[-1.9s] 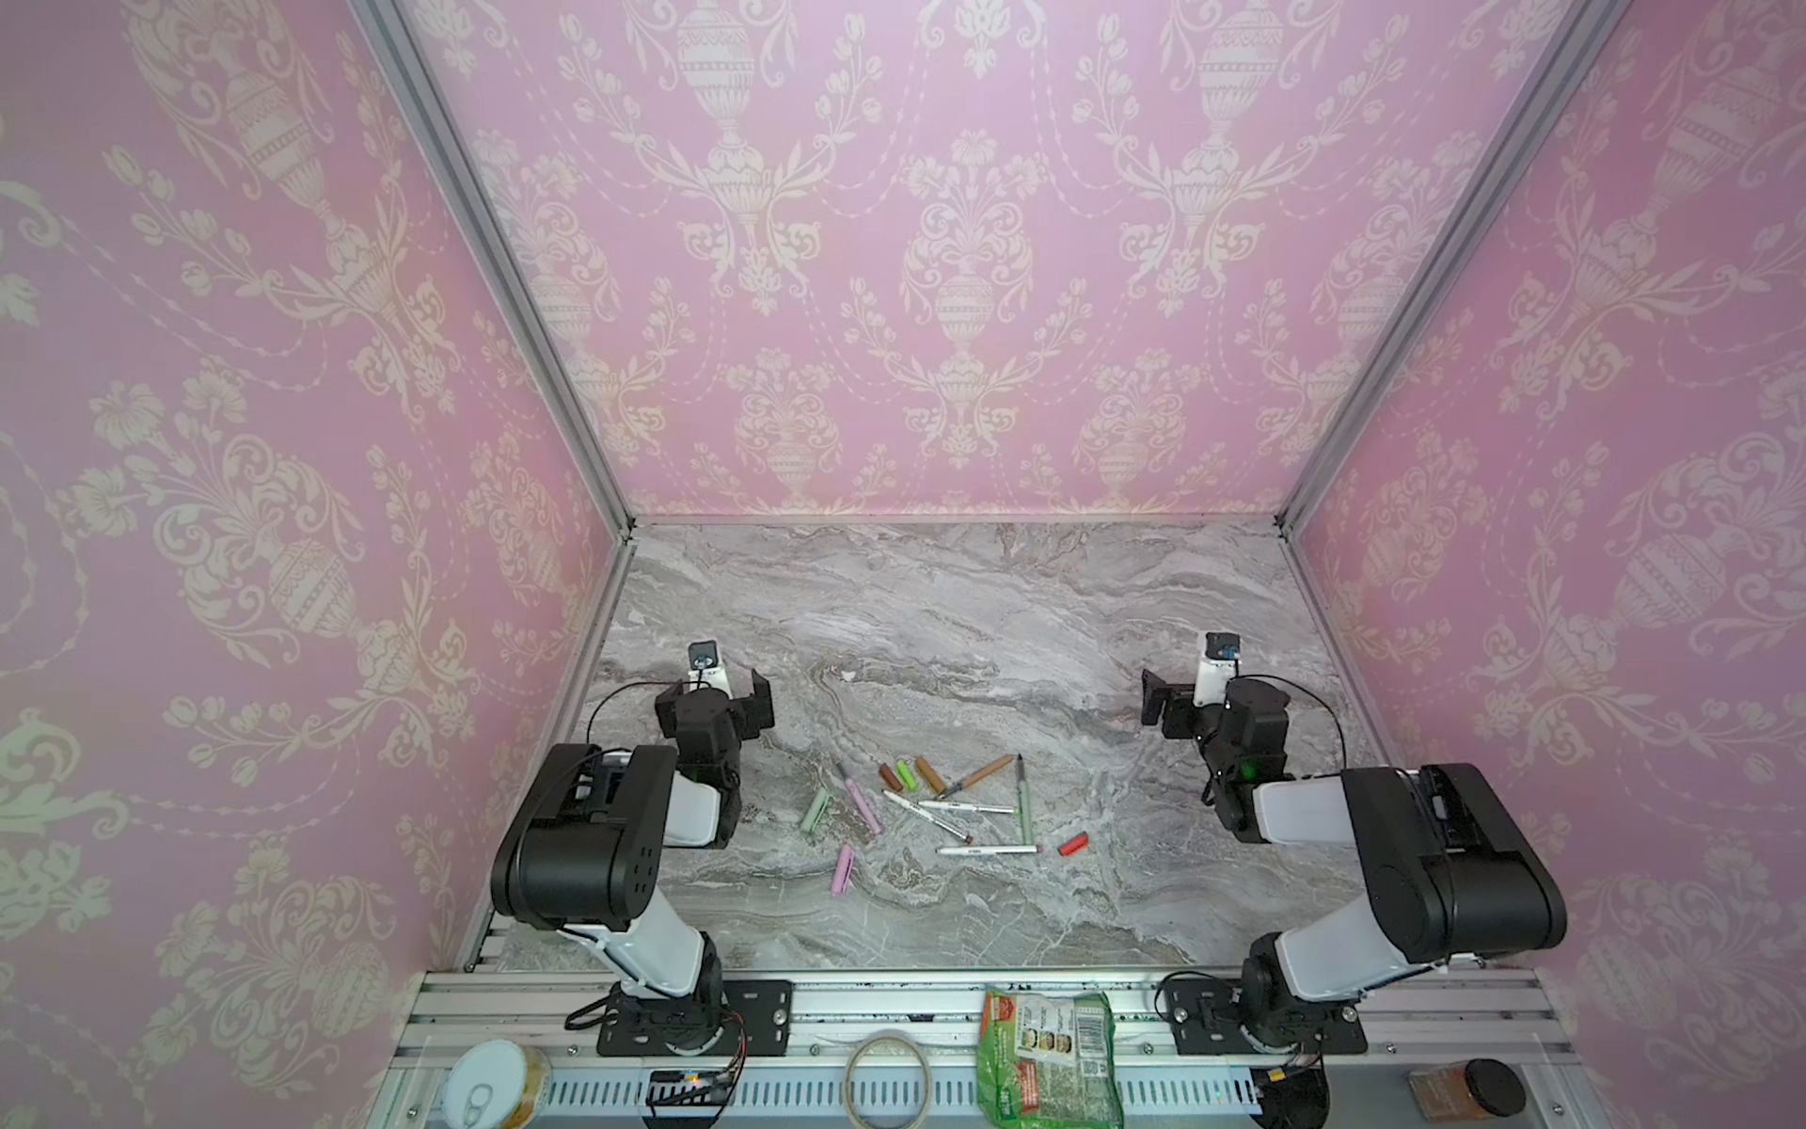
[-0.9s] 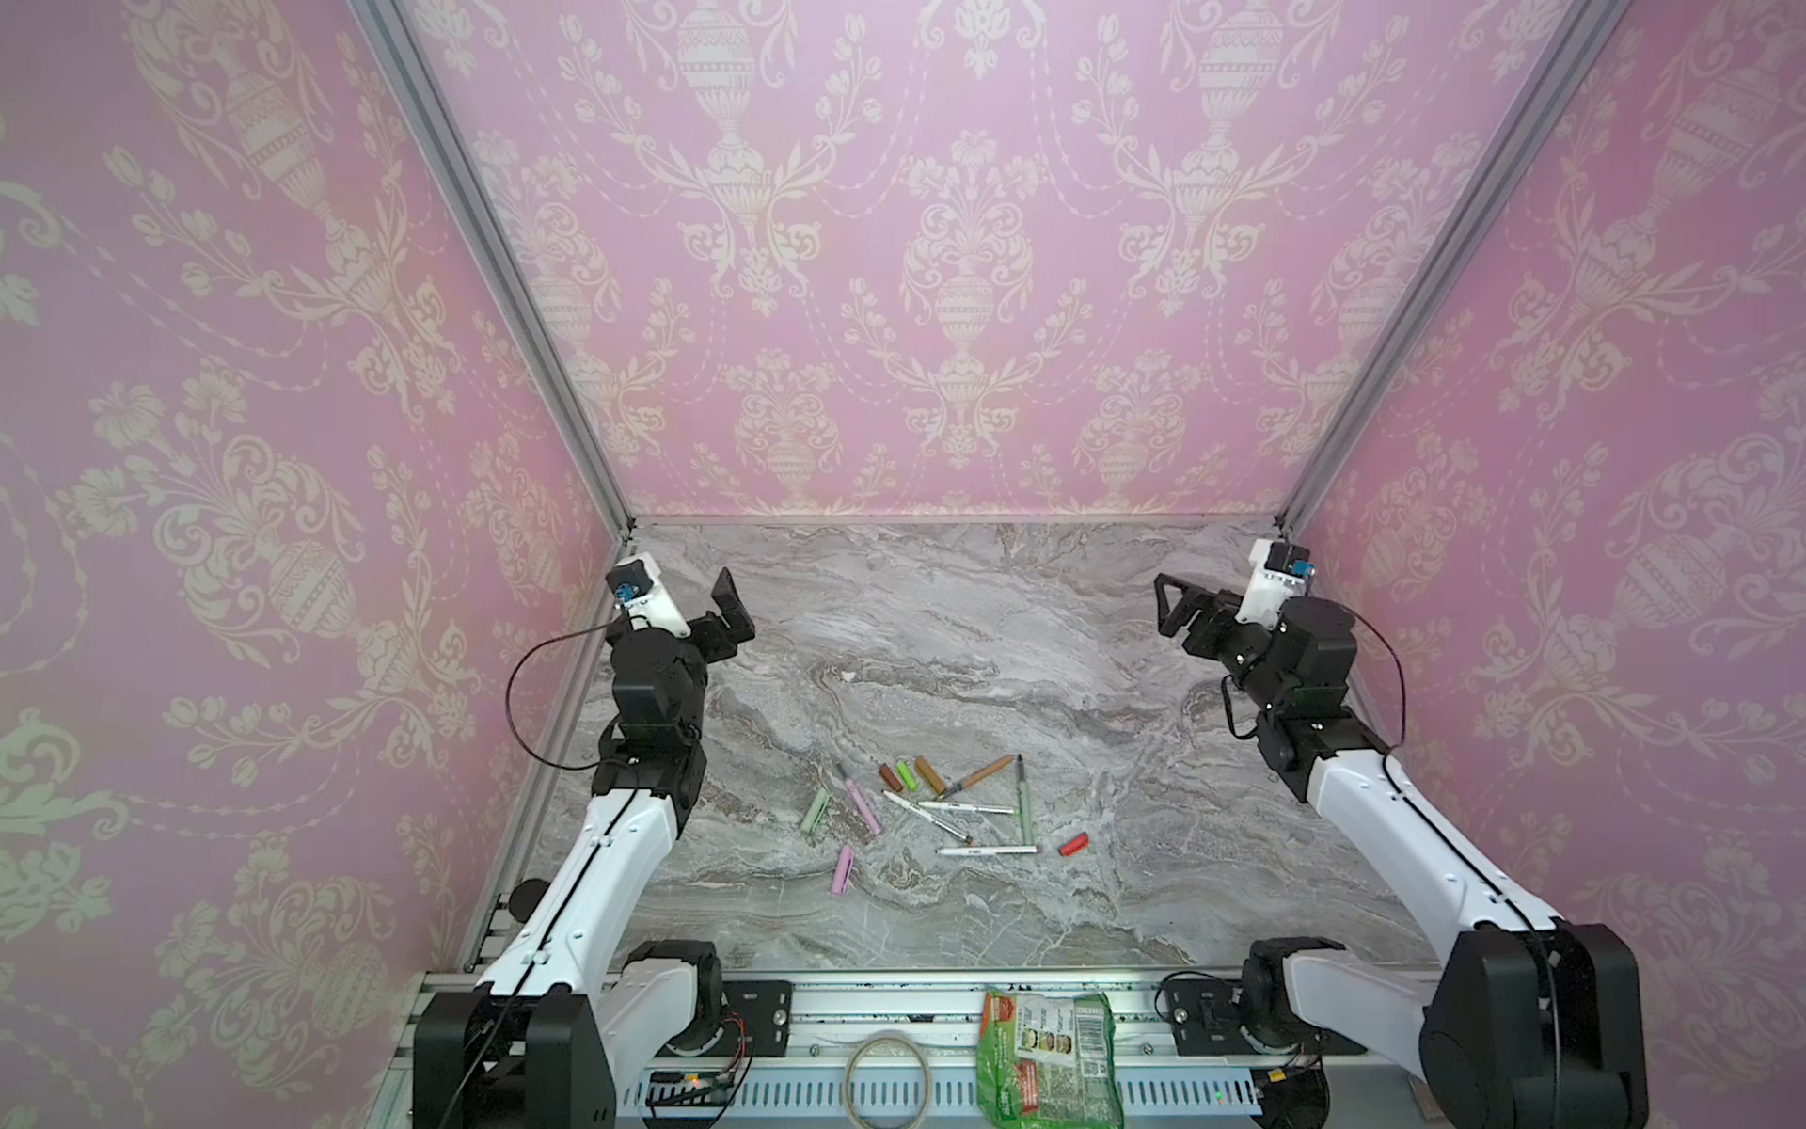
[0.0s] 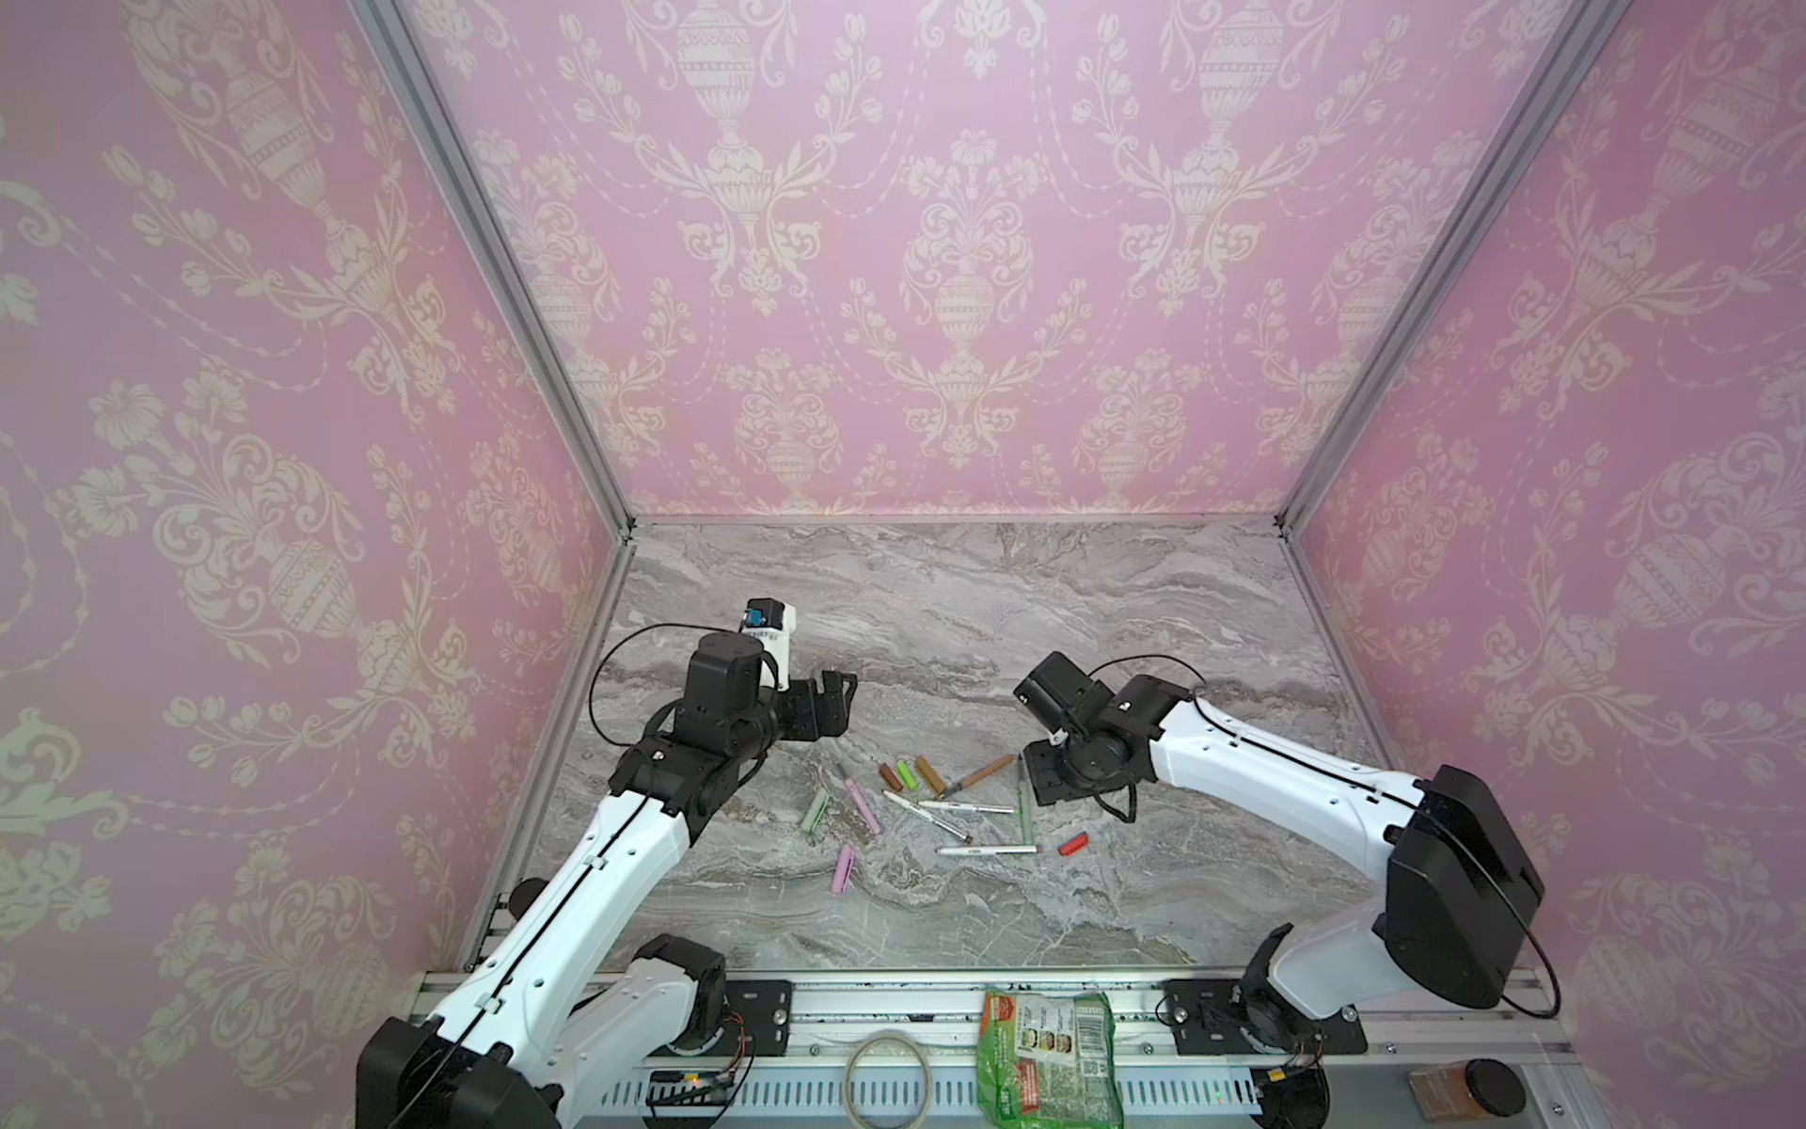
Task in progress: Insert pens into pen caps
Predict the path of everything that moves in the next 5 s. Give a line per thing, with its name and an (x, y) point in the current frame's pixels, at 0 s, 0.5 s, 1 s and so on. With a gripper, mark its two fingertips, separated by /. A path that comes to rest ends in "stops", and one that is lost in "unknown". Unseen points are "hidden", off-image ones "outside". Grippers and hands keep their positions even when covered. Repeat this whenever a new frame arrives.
pale green pen: (1024, 796) (1024, 796) (1026, 797) (1027, 799) (1033, 770) (1028, 698) (1006, 692) (1003, 690) (1007, 686) (1007, 686) (991, 683)
robot's left gripper: (790, 681)/(855, 682) (797, 687)/(862, 690) (798, 688)/(863, 691) (799, 691)/(865, 694) (803, 690)/(869, 693) (861, 685)/(911, 688) (940, 704)/(979, 712) (991, 701)/(1017, 707) (1003, 702)/(1015, 705) stops
robot's right gripper: (1037, 783)/(1077, 775) (1017, 794)/(1047, 790) (1013, 785)/(1036, 783) (1020, 779)/(1029, 778) (1031, 761)/(1037, 761) (1025, 666)/(1029, 667) (1003, 665)/(1006, 666) stops

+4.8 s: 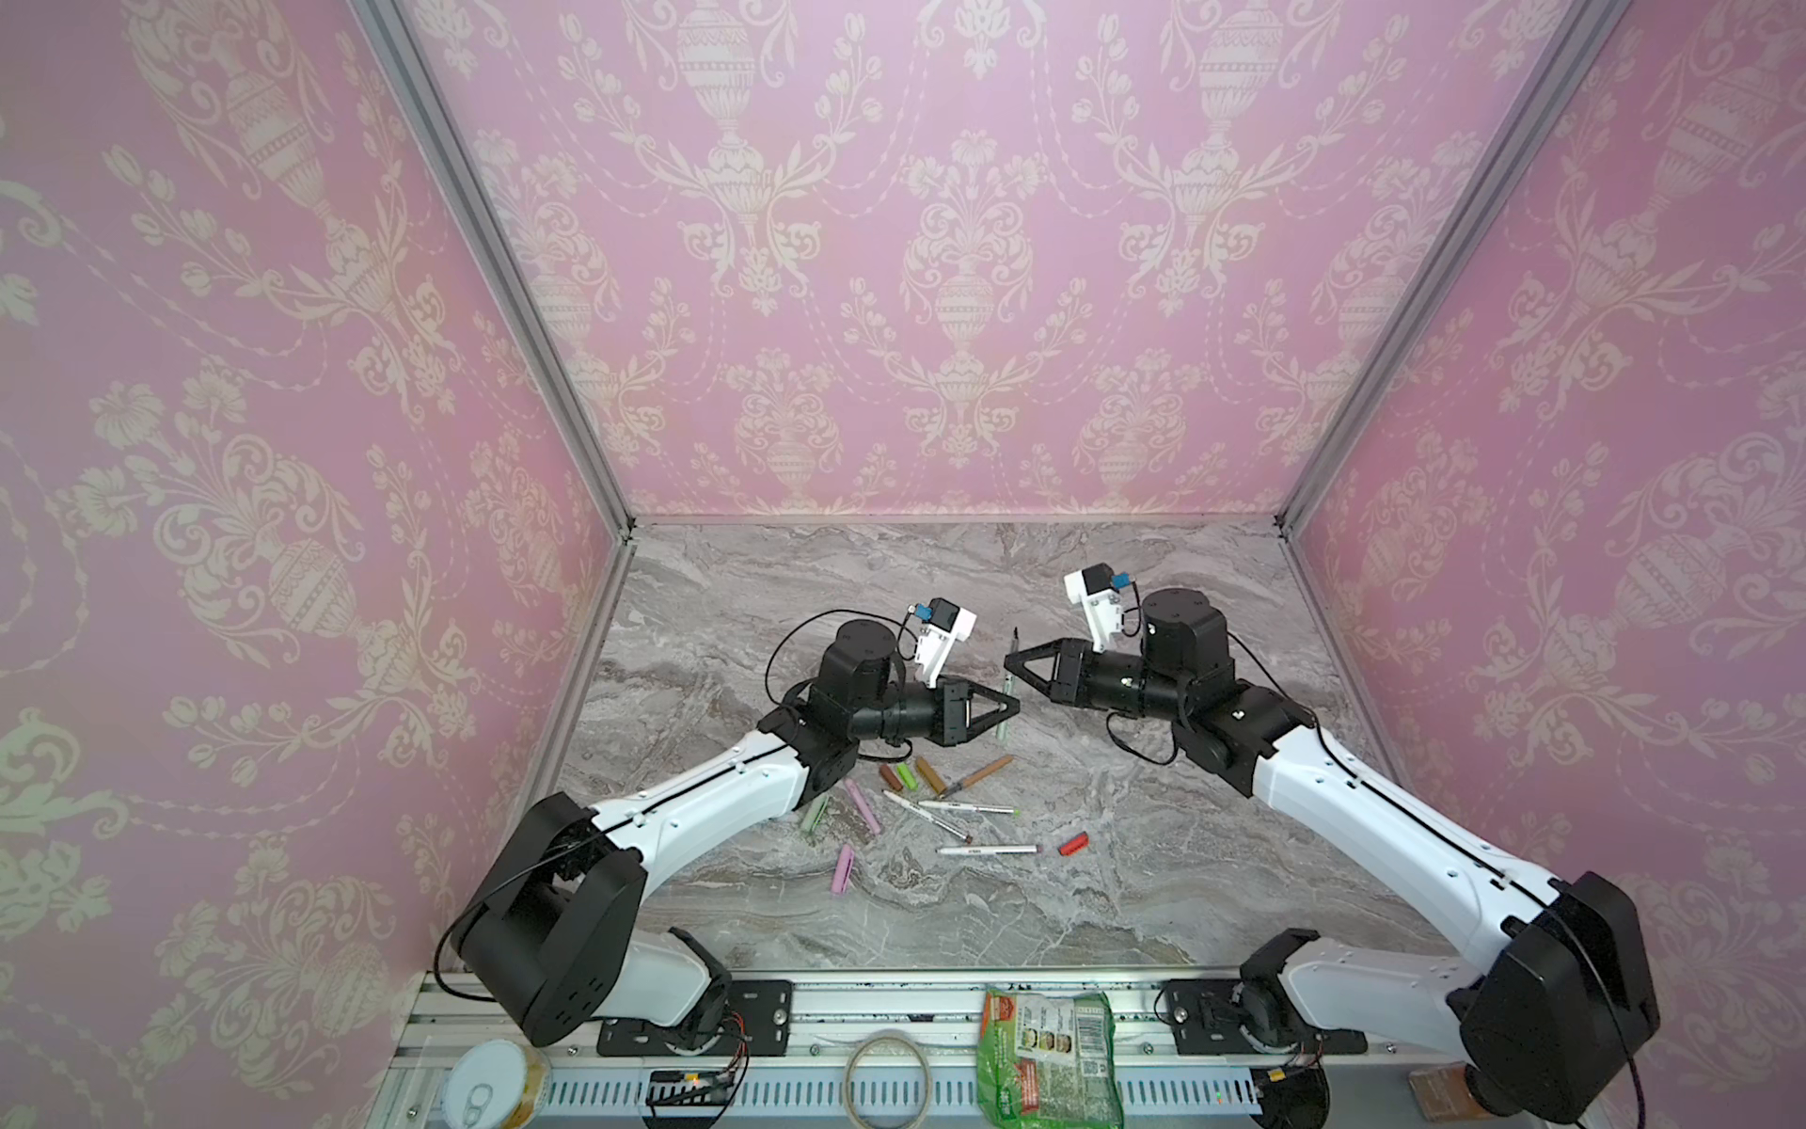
pale green pen: (1007, 686) (959, 677) (739, 652) (615, 717) (598, 728) (607, 725) (621, 723) (639, 720) (678, 713) (757, 704) (871, 704)
pale green pen cap: (816, 810) (816, 810) (816, 810) hidden hidden hidden (821, 813) (821, 813) hidden (872, 686) (948, 665)
robot's left gripper: (1012, 705)/(1017, 707) (962, 701)/(968, 702) (746, 665)/(756, 665) (619, 715)/(631, 712) (604, 731)/(616, 728) (614, 733)/(626, 730) (624, 733)/(636, 731) (629, 728)/(641, 726) (664, 722)/(676, 721) (737, 711)/(747, 712) (888, 728)/(896, 731)
robot's right gripper: (1007, 661)/(1010, 661) (997, 672)/(1016, 675) (916, 735)/(952, 723) (802, 814)/(845, 791) (796, 829)/(829, 809) (804, 819)/(825, 805) (809, 800)/(828, 788) (814, 794)/(823, 788) (822, 790)/(830, 786) (824, 722)/(832, 722) (952, 664)/(959, 666)

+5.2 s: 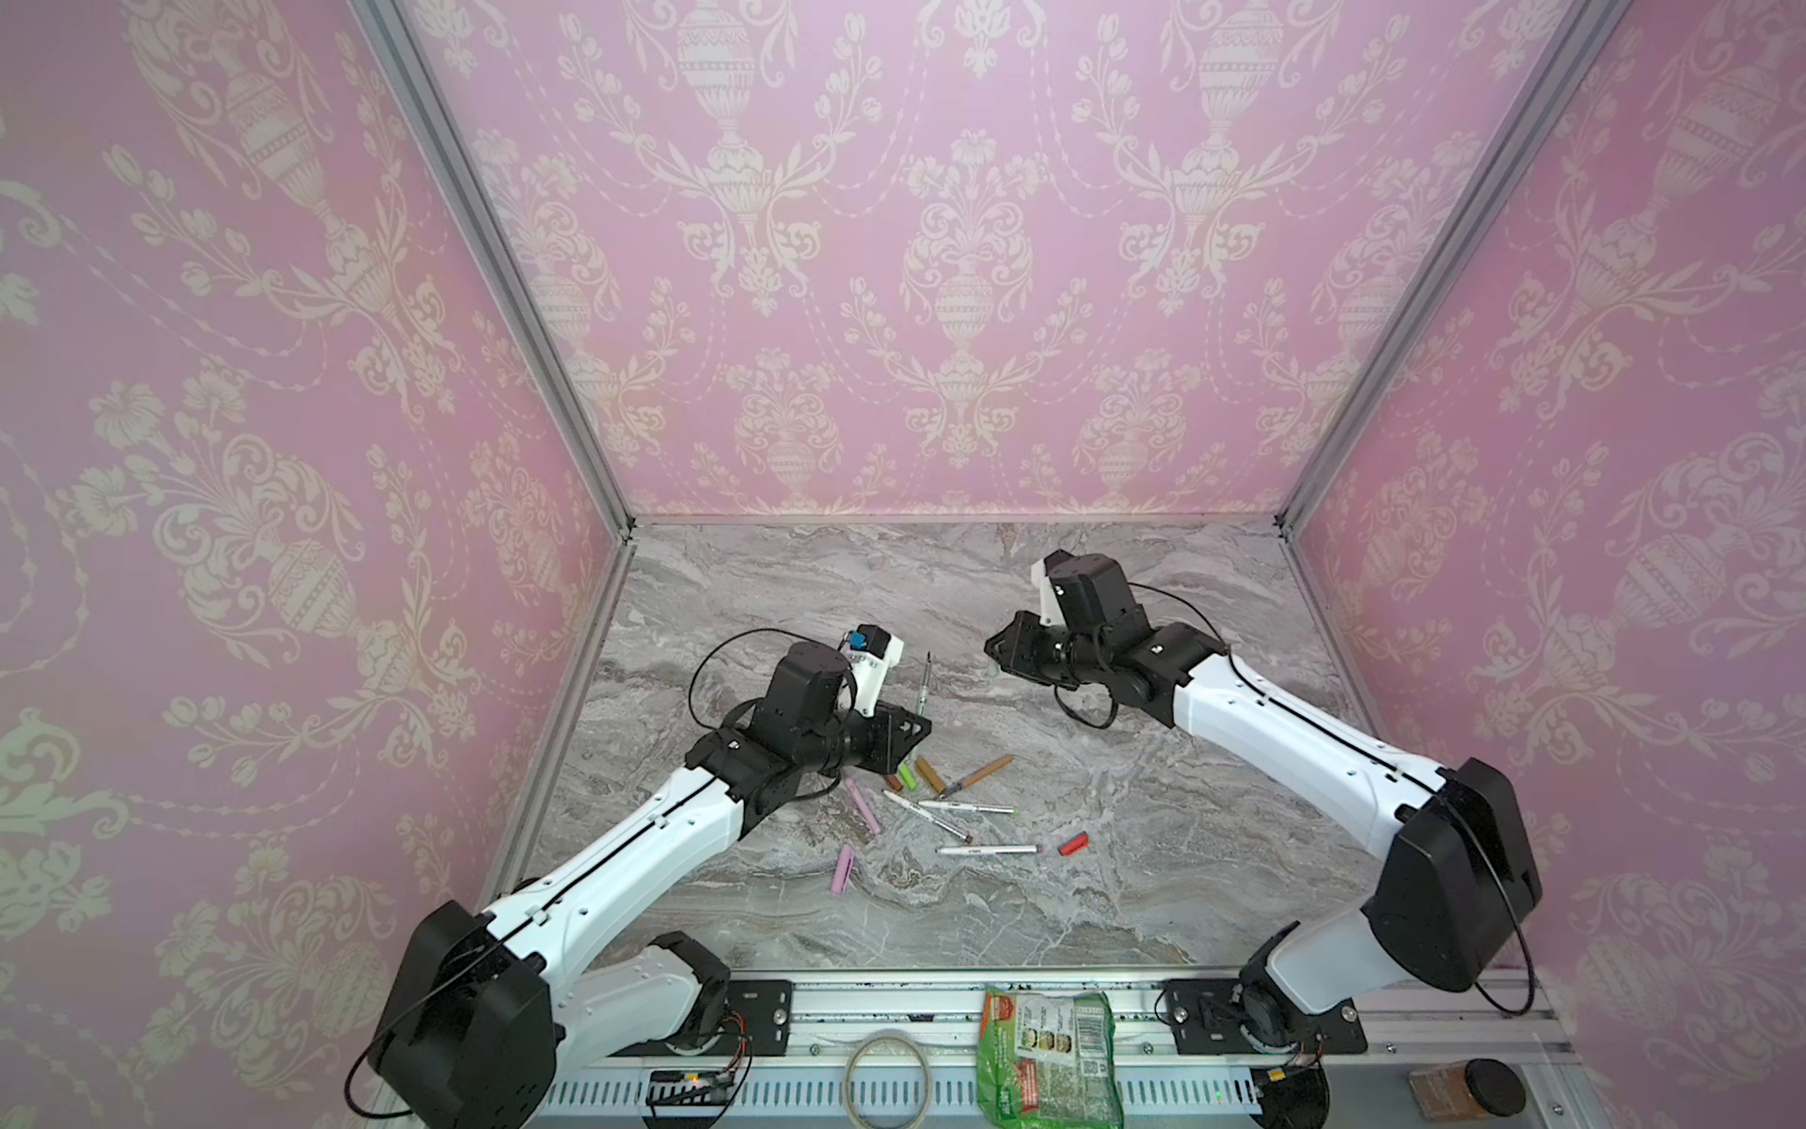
pale green pen: (920, 706) (945, 707) (957, 708) (962, 708) (962, 708) (962, 708) (962, 708) (964, 707) (966, 704) stops
robot's left gripper: (921, 726)/(927, 728) (951, 729)/(957, 730) (963, 728)/(968, 728) (964, 729)/(969, 729) (964, 729)/(969, 729) (964, 729)/(969, 729) (964, 728)/(969, 728) (964, 728)/(969, 729) (965, 728)/(971, 728) (968, 716)/(974, 717) (972, 708)/(978, 708)

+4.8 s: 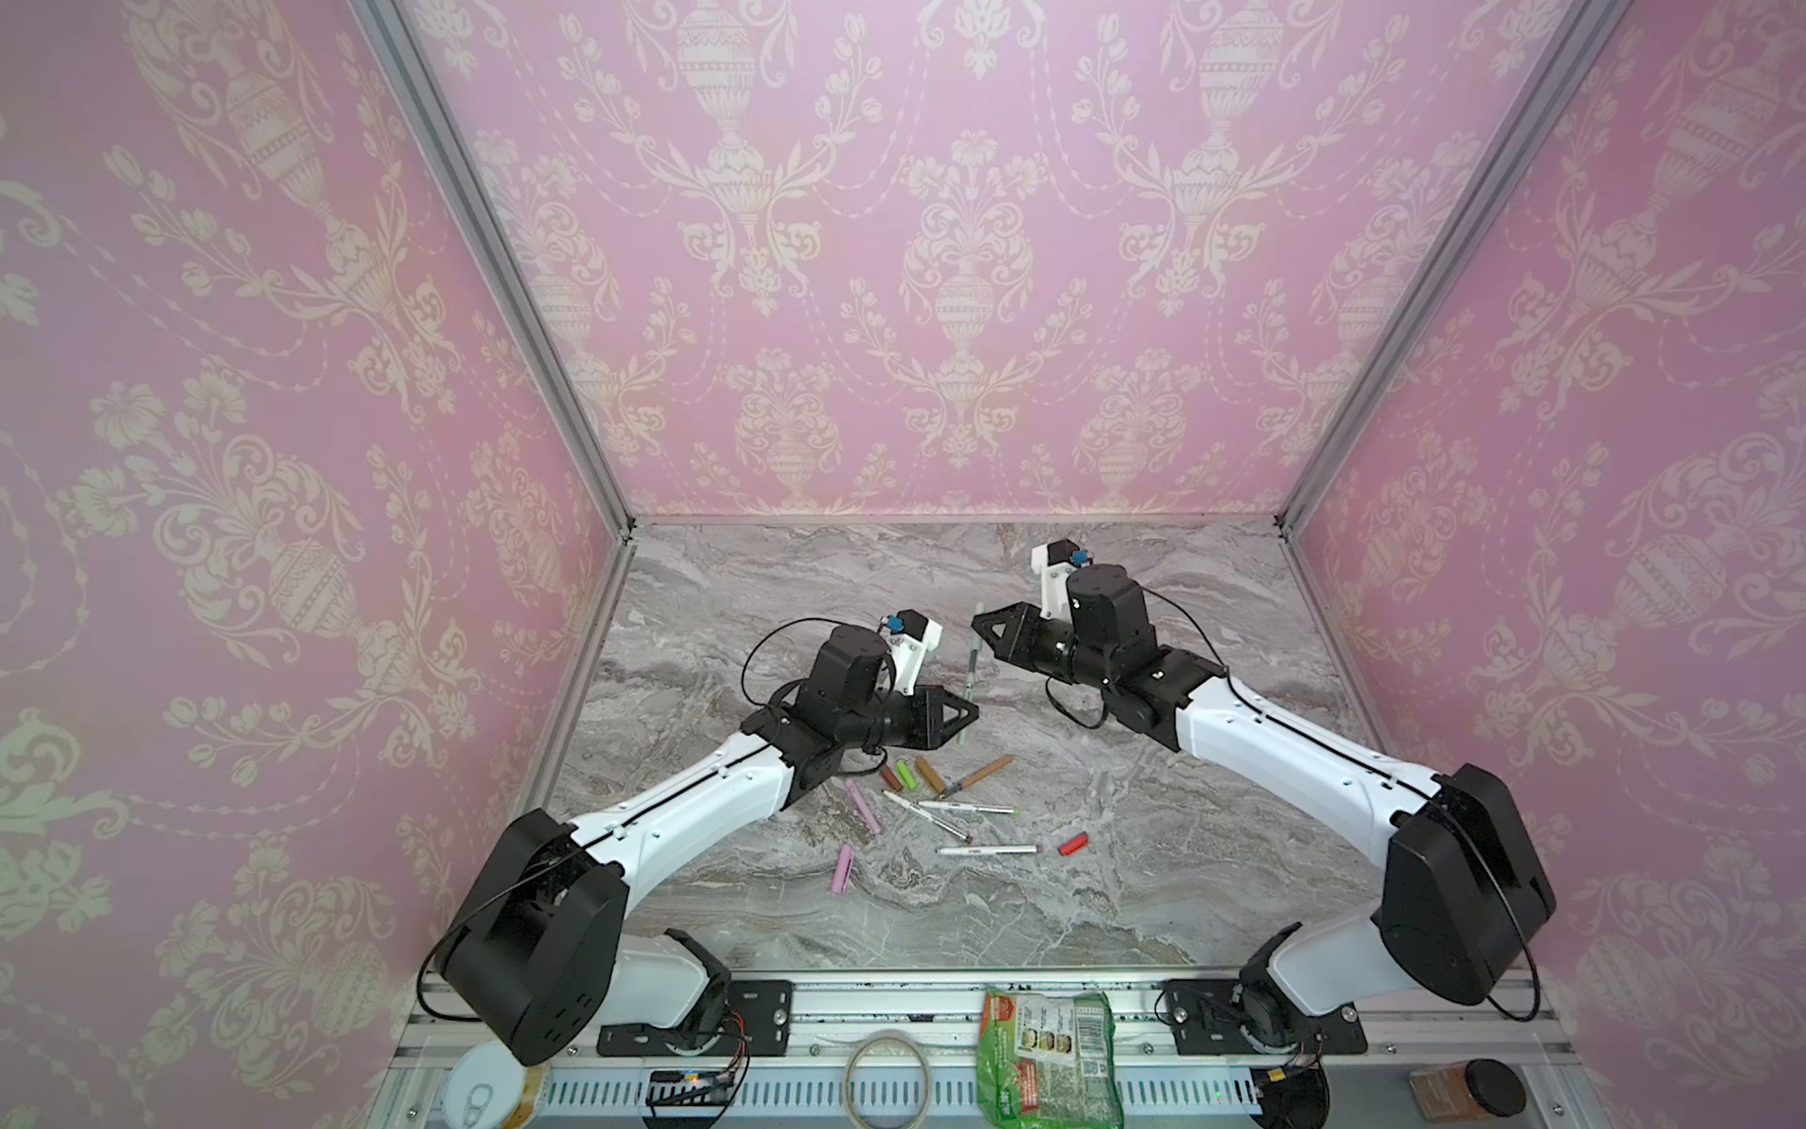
pale green pen: (971, 697) (971, 689) (971, 685) (971, 683) (971, 677) (974, 666) stops
robot's left gripper: (970, 710)/(975, 710) (974, 705)/(980, 705) (974, 702)/(979, 702) (970, 696)/(976, 697) (969, 693)/(975, 695) (974, 686)/(980, 688) stops
robot's right gripper: (975, 623)/(979, 625) (978, 625)/(983, 626) (974, 637)/(978, 639) (975, 637)/(980, 638) (974, 637)/(978, 638) (978, 628)/(987, 631) (990, 629)/(1013, 637) (964, 639)/(982, 643) (959, 649)/(975, 652) stops

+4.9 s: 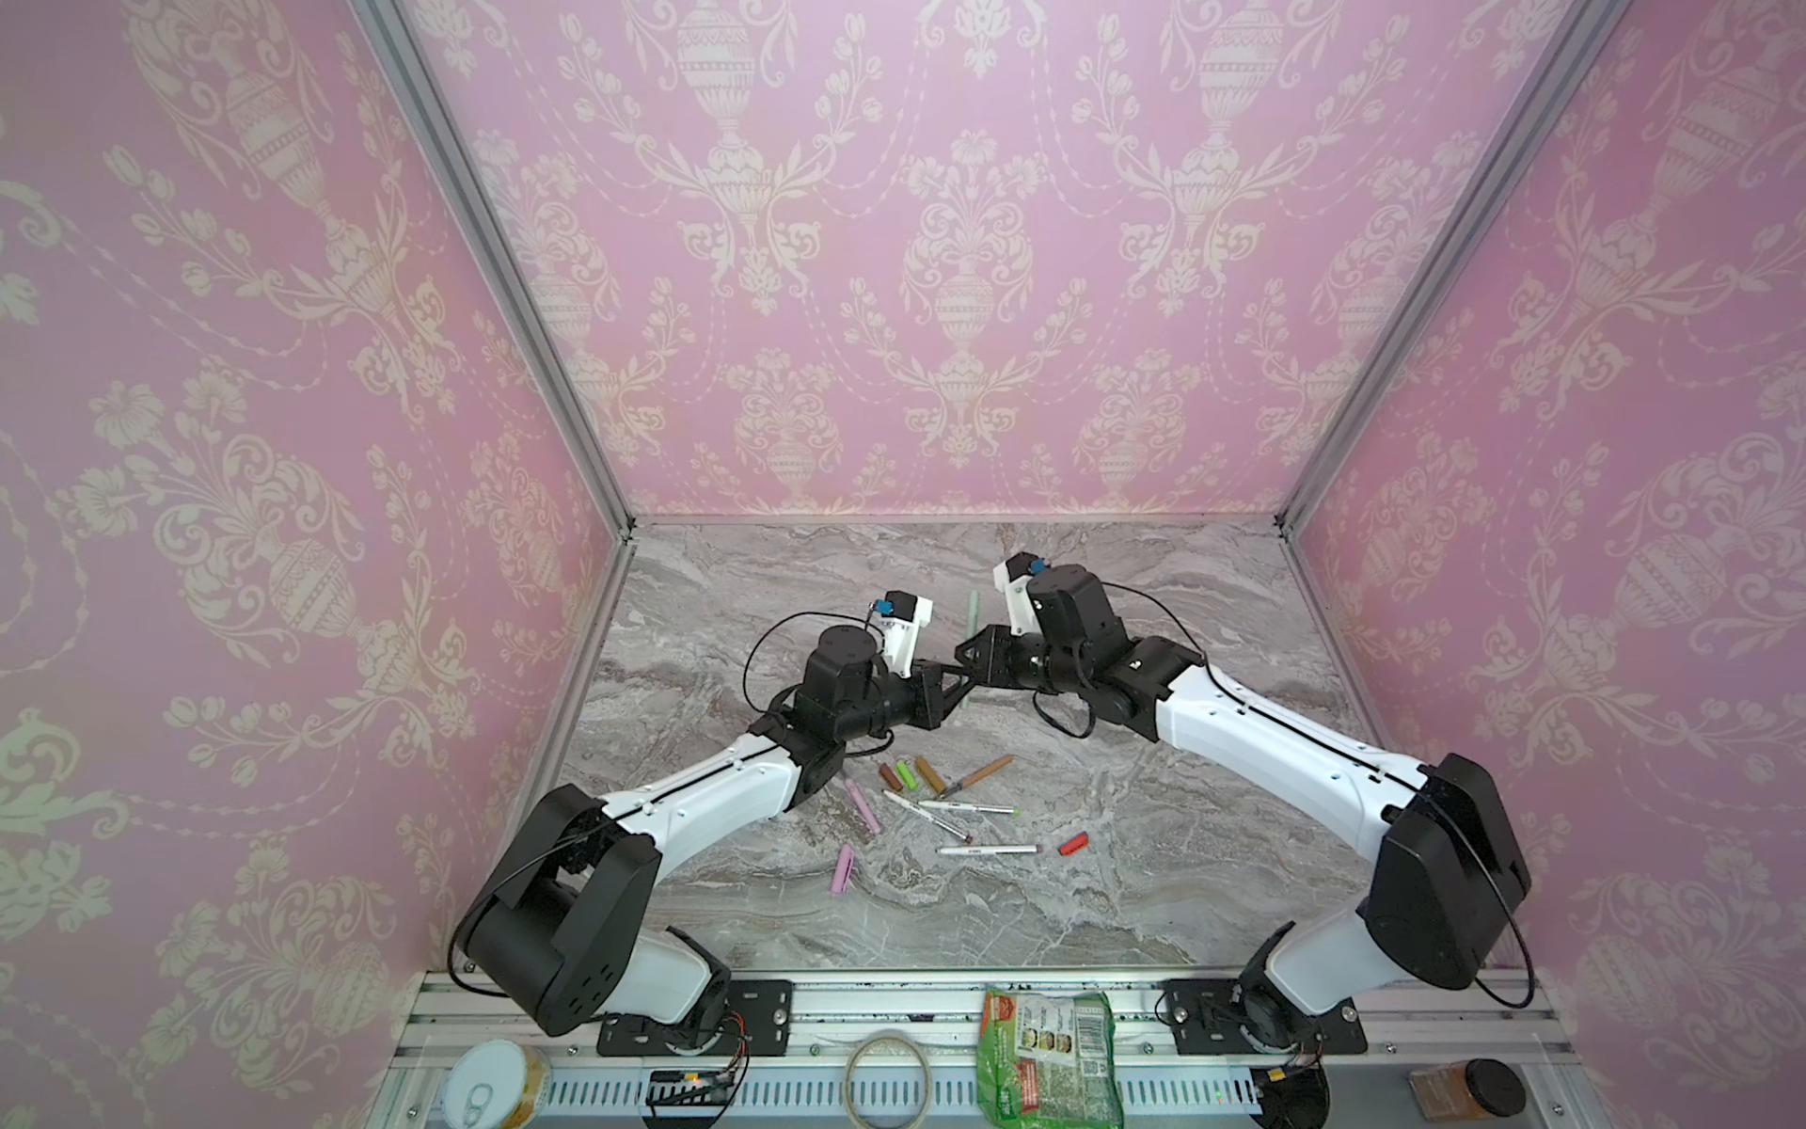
pale green pen: (968, 652) (1006, 673) (1044, 694) (1075, 712) stops
pale green pen cap: (974, 610) hidden hidden hidden hidden hidden (1070, 694) hidden hidden hidden hidden
robot's left gripper: (973, 676)/(977, 676) (945, 682)/(974, 689) (908, 672)/(948, 685) (905, 674)/(946, 687) (904, 676)/(945, 689) (892, 670)/(941, 686) (839, 658)/(902, 671) (810, 703)/(865, 689) stops
robot's right gripper: (960, 651)/(965, 652) (1011, 644)/(1017, 646) (1061, 679)/(1068, 679) (1071, 705)/(1078, 704) (1061, 710)/(1071, 709) (1051, 708)/(1074, 708) (1024, 677)/(1055, 672) (967, 770)/(994, 743) (960, 781)/(983, 753) stops

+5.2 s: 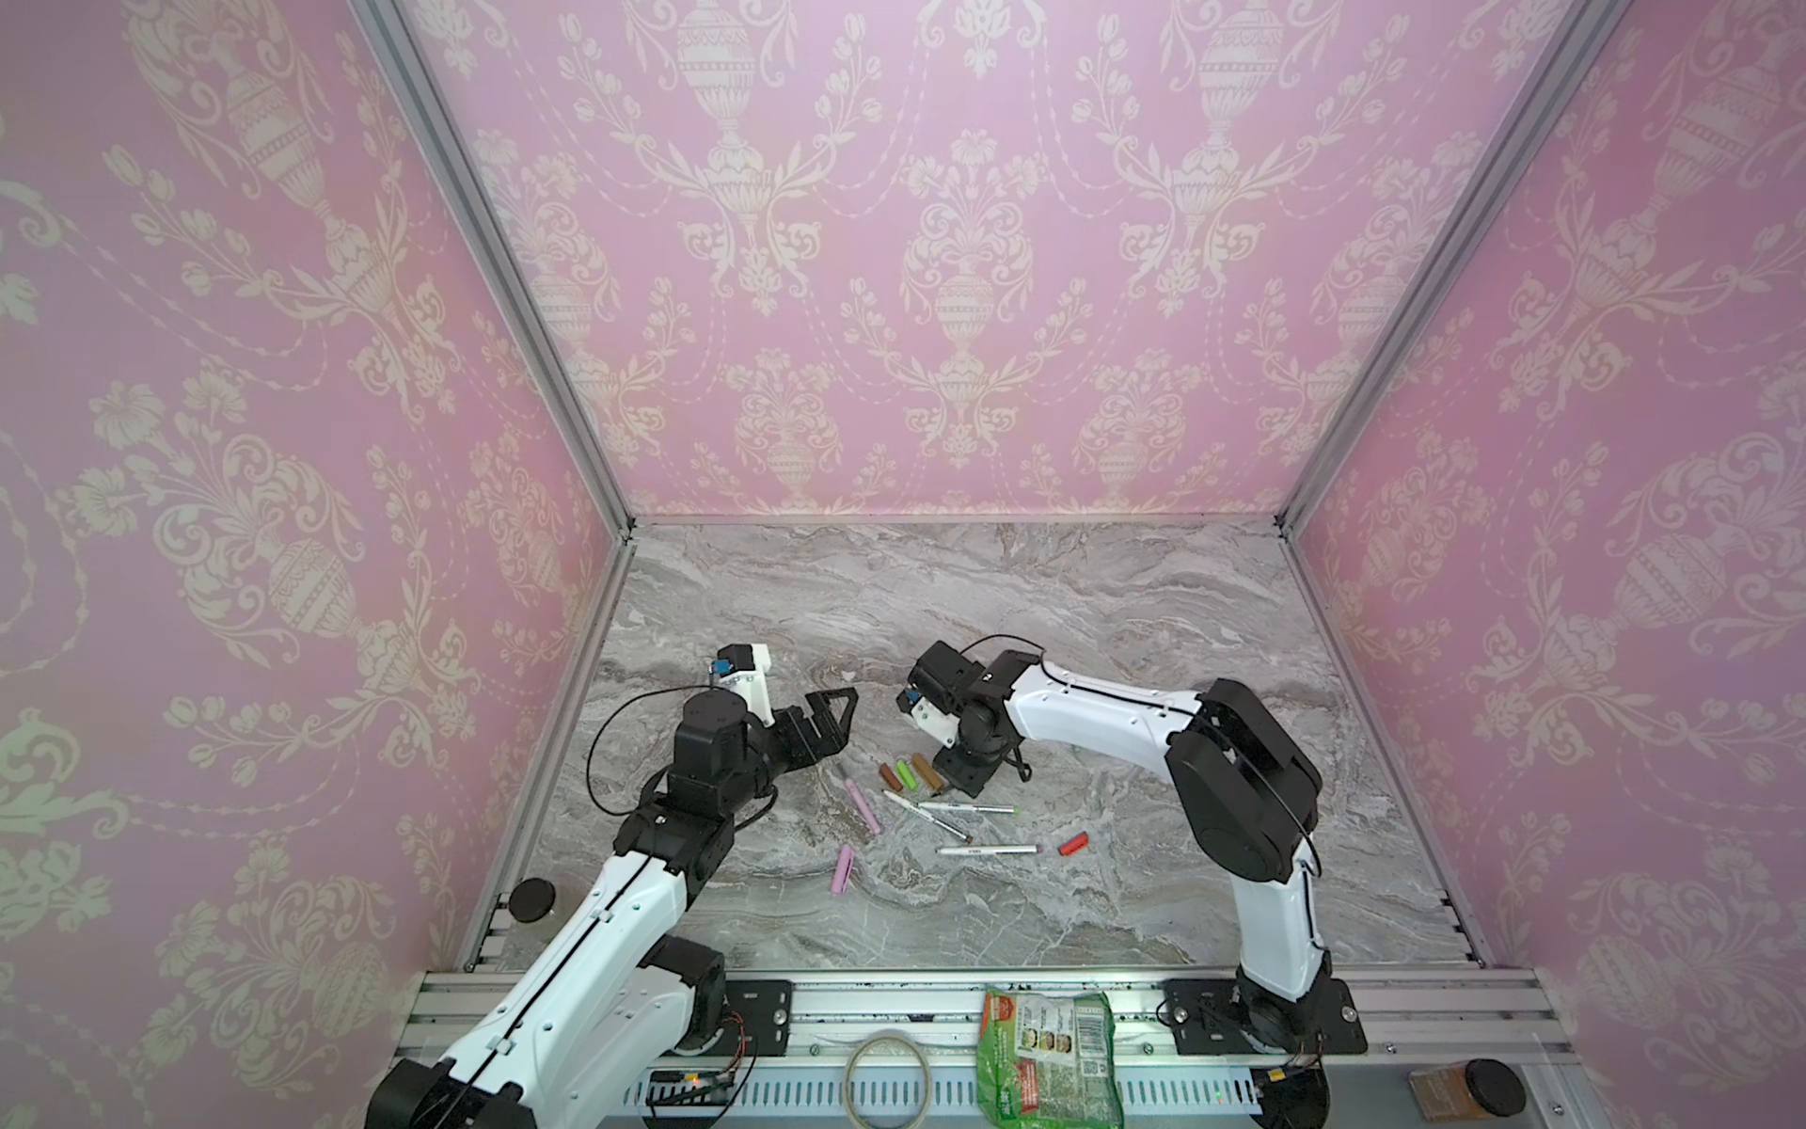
orange pen: (979, 773) hidden hidden (979, 782) (991, 770) (998, 716) (992, 667) (985, 664) (977, 667) (957, 668) (937, 669)
robot's left gripper: (802, 713)/(854, 695) (803, 713)/(856, 696) (805, 714)/(857, 697) (808, 714)/(860, 696) (811, 712)/(862, 694) (839, 692)/(882, 681) (933, 696)/(968, 698) (965, 686)/(989, 686) (983, 684)/(997, 684) (993, 689)/(997, 689) (969, 692)/(974, 692)
robot's right gripper: (958, 783)/(978, 756) (967, 786)/(987, 759) (967, 784)/(982, 764) (967, 779)/(975, 770) (969, 771)/(973, 767) (1008, 670)/(1013, 669) (984, 655)/(987, 657) stops

